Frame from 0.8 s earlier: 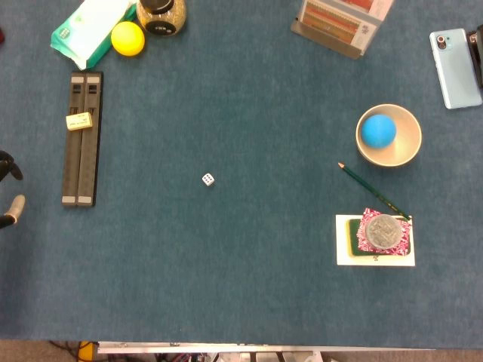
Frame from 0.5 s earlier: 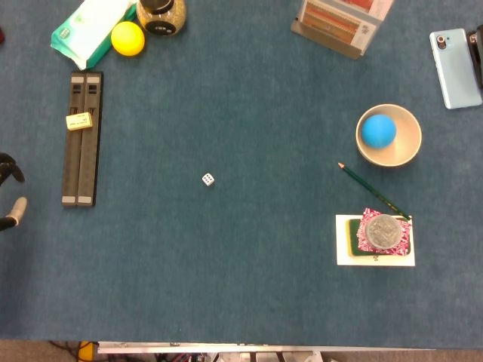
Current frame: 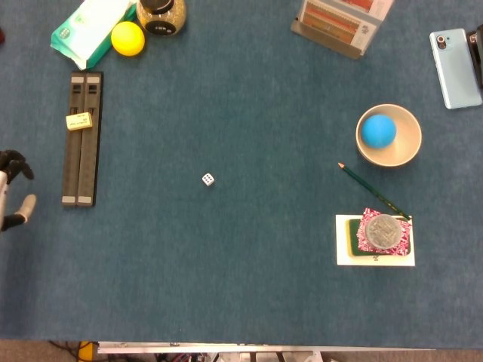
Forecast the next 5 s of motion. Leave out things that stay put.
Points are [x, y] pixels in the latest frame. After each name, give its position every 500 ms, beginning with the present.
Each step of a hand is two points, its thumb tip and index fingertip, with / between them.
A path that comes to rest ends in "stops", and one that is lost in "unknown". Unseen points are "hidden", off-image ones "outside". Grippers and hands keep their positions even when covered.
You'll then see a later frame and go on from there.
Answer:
five-fingered robot hand: [32, 197]/[32, 178] [91, 189]/[93, 169] [140, 186]/[145, 167] [181, 191]/[189, 172] [194, 189]/[197, 169] [199, 191]/[208, 170] [203, 191]/[218, 172] [206, 187]/[221, 171] [203, 187]/[217, 173] [202, 186]/[214, 173] [203, 180]/[212, 169]

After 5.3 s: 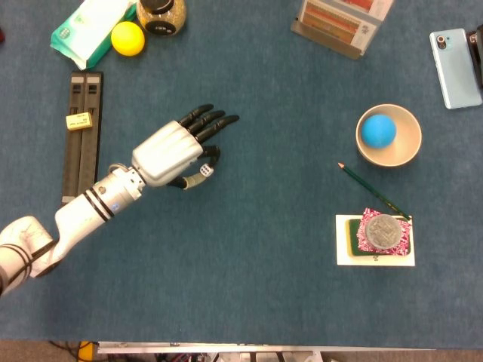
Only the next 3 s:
small white die: [206, 170] [181, 175] [213, 133] [225, 204] [226, 211] stops
five-fingered robot hand: [204, 176]/[211, 166] [179, 181]/[184, 170] [172, 152]/[185, 99] [149, 151]/[158, 95] [110, 162]/[119, 121] [72, 171]/[78, 140] outside

